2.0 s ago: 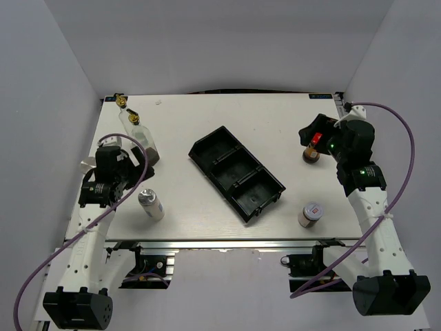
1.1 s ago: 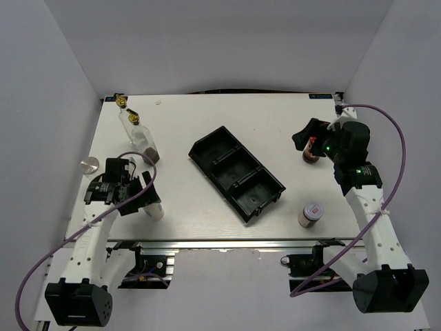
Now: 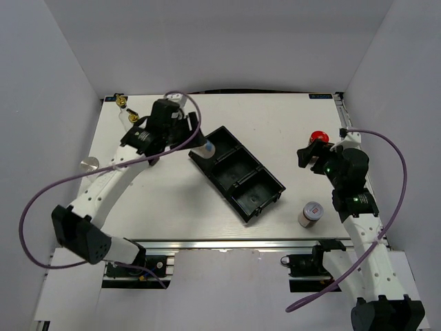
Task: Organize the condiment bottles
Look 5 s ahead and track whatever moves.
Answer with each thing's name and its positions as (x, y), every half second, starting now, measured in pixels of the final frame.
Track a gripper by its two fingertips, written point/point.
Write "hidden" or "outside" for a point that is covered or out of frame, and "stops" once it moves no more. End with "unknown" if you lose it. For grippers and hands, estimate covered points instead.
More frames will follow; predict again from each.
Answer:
white shaker with blue label and silver lid: (201, 146) (222, 121) (218, 132) (220, 135) stops
robot's left gripper: (190, 143)/(206, 140) (215, 119)/(230, 117) (209, 129)/(225, 128) (212, 135)/(227, 135) (211, 133)/(231, 132) (195, 123)/(218, 122) (138, 180)/(160, 168) (103, 191)/(119, 173) (95, 182)/(108, 163) (81, 181)/(92, 161) (84, 178)/(93, 162)

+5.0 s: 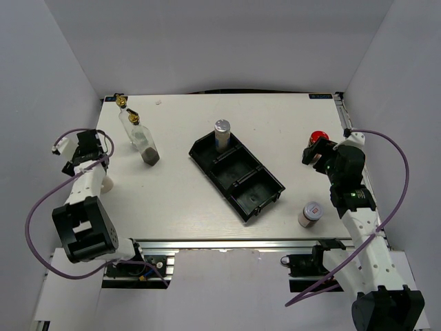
glass jar of beige powder with silver lid: (97, 177) (110, 177) (136, 181) (185, 164) (197, 142) (208, 139) (214, 141) stops
robot's left gripper: (84, 178)/(93, 162) (94, 182)/(105, 164) (122, 181)/(136, 168) (173, 160)/(192, 154) (189, 131)/(208, 127) (198, 132)/(216, 129) (205, 134)/(222, 133) (204, 135)/(225, 136) (198, 127)/(220, 127) (173, 140)/(197, 136) (155, 157)/(179, 150)
robot's right gripper: (306, 149)/(327, 157) (306, 149)/(327, 157) (305, 149)/(326, 156) (306, 149)/(327, 156) (307, 149)/(328, 157) (307, 150)/(328, 157) (307, 167)/(328, 176) (306, 186)/(327, 195) (307, 186)/(330, 195) (307, 153)/(328, 161) (311, 139)/(330, 145)

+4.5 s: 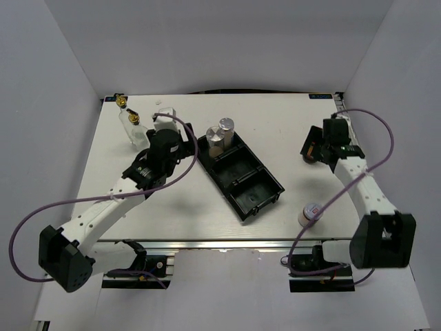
sauce jar with red lid: (315, 147) (316, 145) (308, 142) (262, 134) (240, 149) (242, 154) stops
robot's left gripper: (172, 142)/(195, 138) (155, 158)/(178, 151) (154, 160)/(177, 153) (157, 161)/(180, 155) (159, 161)/(182, 155) (160, 161)/(182, 155) (158, 161)/(180, 153) (157, 162)/(179, 154) (159, 164)/(180, 156) stops
robot's right gripper: (306, 151)/(328, 158) (312, 138)/(330, 145) (311, 131)/(329, 134) (251, 130)/(268, 124) (233, 146)/(249, 138) (235, 153)/(250, 145) (233, 151)/(253, 144) (254, 151)/(277, 149) (304, 195)/(328, 205) (304, 212)/(320, 220) (300, 206)/(320, 216)

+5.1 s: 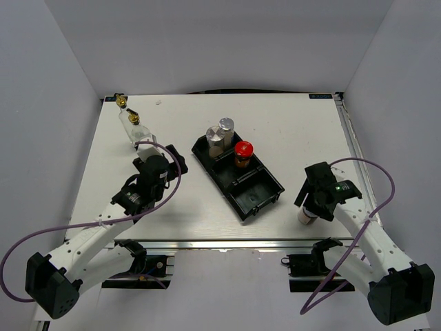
small spice jar with white lid: (309, 212) (309, 199) (291, 184) (235, 165) (225, 164) (226, 166) stops
gold-spout glass bottle with dark contents: (143, 141) (143, 141) (143, 141) (143, 141) (143, 141) (143, 141) hidden (143, 141) (143, 141) (146, 141) (160, 139)
robot's left gripper: (161, 165)/(182, 158) (162, 165)/(183, 157) (162, 164)/(184, 157) (160, 165)/(181, 157) (153, 166)/(174, 156) (147, 162)/(169, 151) (130, 148)/(151, 134) (132, 131)/(153, 120) (130, 127)/(149, 118) (133, 124)/(142, 120) (145, 122)/(155, 119)
robot's right gripper: (300, 206)/(320, 215) (304, 205)/(321, 213) (295, 171)/(313, 175) (230, 165)/(246, 158) (219, 164)/(234, 157) (220, 167)/(235, 160) (213, 162)/(231, 153) (213, 164)/(229, 151) (234, 166)/(253, 154) (262, 171)/(285, 164) (282, 174)/(306, 174)

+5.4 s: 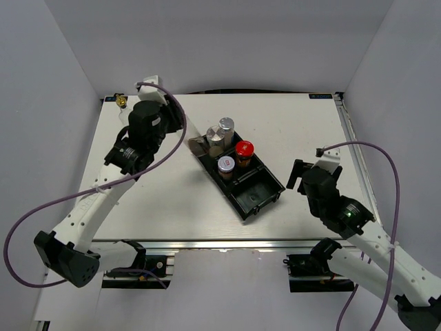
gold-spout glass bottle with dark contents: (185, 130) (220, 140) (252, 164) (259, 166) (265, 170) stops
robot's left gripper: (172, 111)/(183, 110) (214, 108)/(224, 111) (257, 134)/(266, 141) (270, 141)/(278, 148) (271, 147)/(278, 155) (275, 152)/(281, 159) (268, 149)/(284, 166) (265, 148)/(282, 164) (236, 133)/(259, 146) (136, 119)/(162, 110) (112, 118)/(135, 109)
robot's right gripper: (293, 172)/(318, 176) (303, 174)/(325, 182) (300, 174)/(322, 182) (298, 175)/(320, 182) (297, 175)/(319, 182) (296, 176)/(318, 182) (294, 176)/(316, 182) (289, 176)/(310, 181) (286, 176)/(306, 180) stops

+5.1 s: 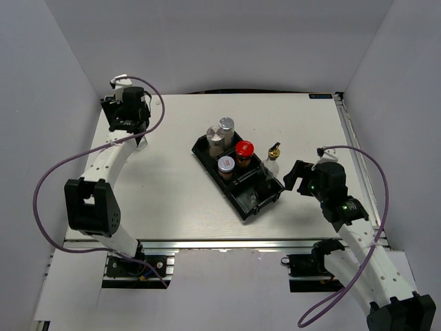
gold-spout clear glass bottle: (131, 125) (131, 125) (131, 125) (136, 123) (167, 118) (213, 160) (236, 180) (249, 178) (251, 179) (250, 182) (249, 184)
robot's left gripper: (113, 118)/(135, 111) (109, 106)/(131, 98) (116, 107)/(128, 104) (121, 108)/(130, 105) (158, 92)/(169, 90) (208, 125)/(219, 127) (238, 147)/(249, 151) (251, 151)/(261, 157) (254, 153)/(264, 160) (255, 154)/(265, 161) (249, 155)/(259, 161)
robot's right gripper: (285, 177)/(305, 180) (285, 177)/(305, 180) (286, 177)/(307, 180) (286, 177)/(307, 180) (290, 175)/(311, 180) stops

